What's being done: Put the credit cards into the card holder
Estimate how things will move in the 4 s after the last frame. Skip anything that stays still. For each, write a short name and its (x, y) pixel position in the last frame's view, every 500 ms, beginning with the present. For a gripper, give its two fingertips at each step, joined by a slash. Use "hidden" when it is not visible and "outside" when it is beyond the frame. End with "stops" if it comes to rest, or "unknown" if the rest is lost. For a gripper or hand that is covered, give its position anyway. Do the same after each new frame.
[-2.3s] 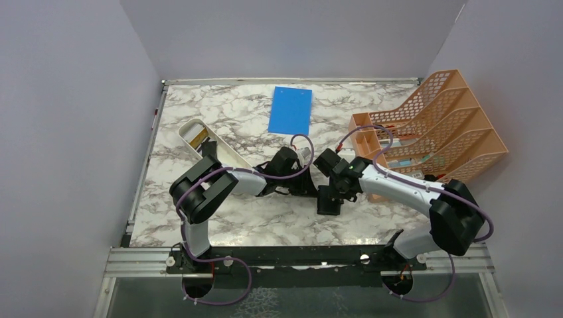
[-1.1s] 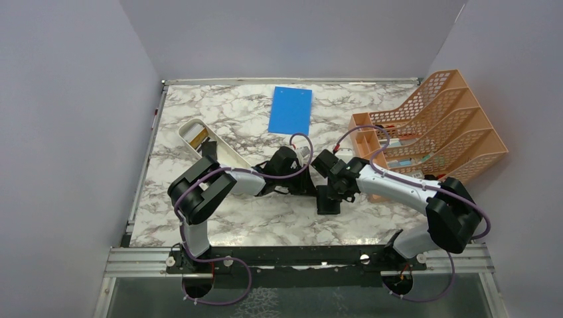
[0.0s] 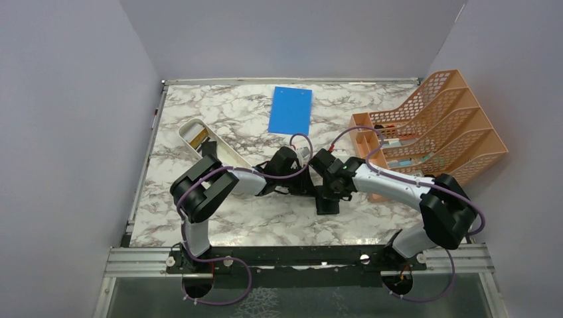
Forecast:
robot's left gripper: (317, 194)/(318, 194) (316, 194)/(318, 194) (316, 194)/(318, 194) (316, 194)/(318, 194) (316, 193)/(318, 193) (311, 178)/(313, 178) (300, 174)/(302, 174) (270, 151)/(292, 155) (248, 152)/(271, 156)
robot's right gripper: (330, 197)/(330, 197) (330, 197)/(330, 197) (328, 197)/(328, 197) (325, 195)/(329, 195) (328, 194)/(330, 194) (333, 194)/(333, 194) (330, 193)/(330, 193) (328, 163)/(345, 165) (341, 157)/(364, 160)

